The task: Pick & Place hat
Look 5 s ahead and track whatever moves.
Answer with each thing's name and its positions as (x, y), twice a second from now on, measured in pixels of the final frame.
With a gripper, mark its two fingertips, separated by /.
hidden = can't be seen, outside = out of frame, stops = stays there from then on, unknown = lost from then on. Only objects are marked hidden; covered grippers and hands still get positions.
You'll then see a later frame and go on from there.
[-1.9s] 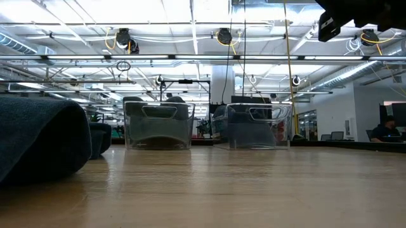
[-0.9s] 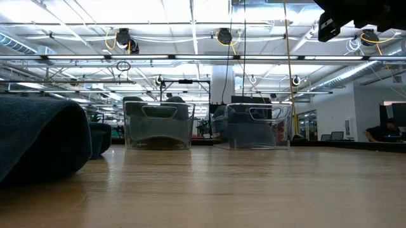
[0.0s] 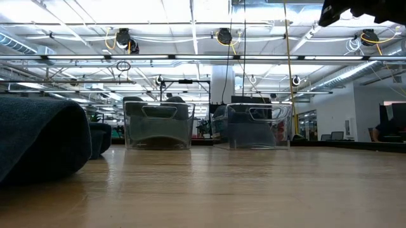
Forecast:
robot's left gripper: outside outside outside outside outside outside (106, 38)/(106, 36) (30, 104)/(17, 104) (36, 120)/(18, 120) (43, 119)/(22, 120) (44, 118)/(32, 118)
robot's right gripper: outside outside outside outside outside/(299, 2) (305, 5)/(299, 16) (305, 0)/(299, 12) stops

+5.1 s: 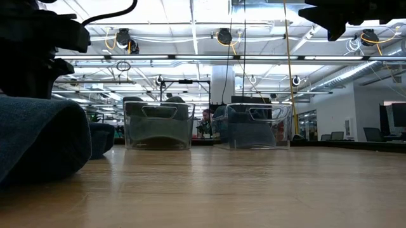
dark blue cap: (88, 140) (88, 140) (90, 141) (116, 95) (157, 18) (173, 19) (179, 19) (192, 20) (211, 28) (219, 37) (214, 42)
small black screw: hidden hidden hidden hidden (155, 167) (173, 167) (181, 166) stops
robot's left gripper: (45, 118)/(33, 118) (47, 131)/(28, 132) (43, 130)/(42, 130) (88, 93)/(88, 93) outside outside outside outside (216, 7)/(216, 7) (223, 15)/(223, 15) (220, 21)/(220, 21)

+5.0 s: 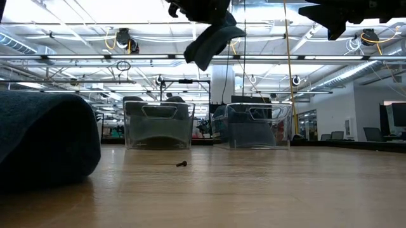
dark blue cap: (214, 42) (235, 58) (240, 78) (244, 95) (242, 102) (241, 104) (240, 106) stops
robot's left gripper: (220, 21)/(220, 21) (243, 37)/(243, 37) (253, 56)/(253, 56) (254, 71)/(254, 71) (253, 78)/(253, 78) (249, 81)/(251, 82) (246, 70)/(253, 75) (251, 89)/(251, 89) (241, 115)/(241, 115) (252, 88)/(253, 89) (242, 34)/(243, 34)

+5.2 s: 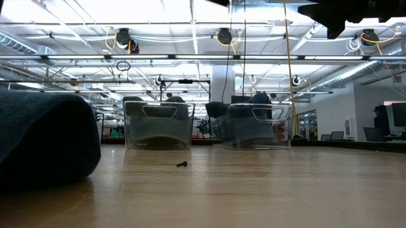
dark blue cap: (41, 139) (41, 139) (41, 139) (41, 139) (41, 139) (41, 139) (44, 141) (49, 143) (50, 143) (68, 82) (141, 9)
robot's left gripper: (229, 5)/(229, 5) outside outside outside outside outside outside outside (12, 136)/(6, 130) (58, 100)/(57, 100) outside

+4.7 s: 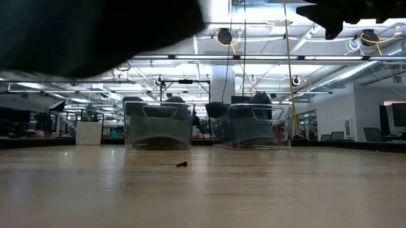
dark blue cap: (86, 22) (178, 0) (207, 16) (208, 16) (208, 18) (209, 18) (239, 21) (263, 23) (266, 26) (260, 53) (255, 68)
robot's left gripper: (115, 26)/(115, 26) outside outside outside outside outside outside outside (224, 9)/outside (222, 11)/outside (222, 14)/outside
robot's right gripper: outside/(297, 9) outside/(294, 8) outside/(278, 2) outside/(267, 11) outside/(243, 10) outside/(240, 2) outside outside outside (249, 34)/(249, 34) (250, 40)/(250, 40)

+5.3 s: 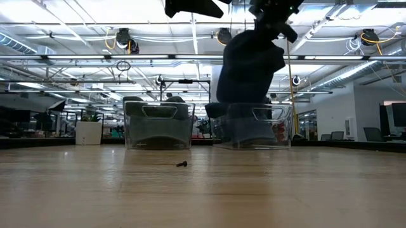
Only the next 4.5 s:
dark blue cap: (250, 68) (253, 64) (255, 61) (259, 58) (262, 91) (260, 97) (255, 101) (247, 103) (247, 105) (247, 107)
robot's left gripper: (222, 14)/outside (223, 13)/outside (230, 1)/outside outside outside outside outside outside stops
robot's right gripper: (250, 48)/(250, 48) (260, 44)/(260, 44) (266, 38)/(266, 38) (268, 29)/(268, 29) (267, 61)/(267, 61) (243, 66)/(243, 66) (246, 77)/(246, 73) (241, 62)/(243, 53) (241, 70)/(246, 66) (235, 52)/(241, 49)

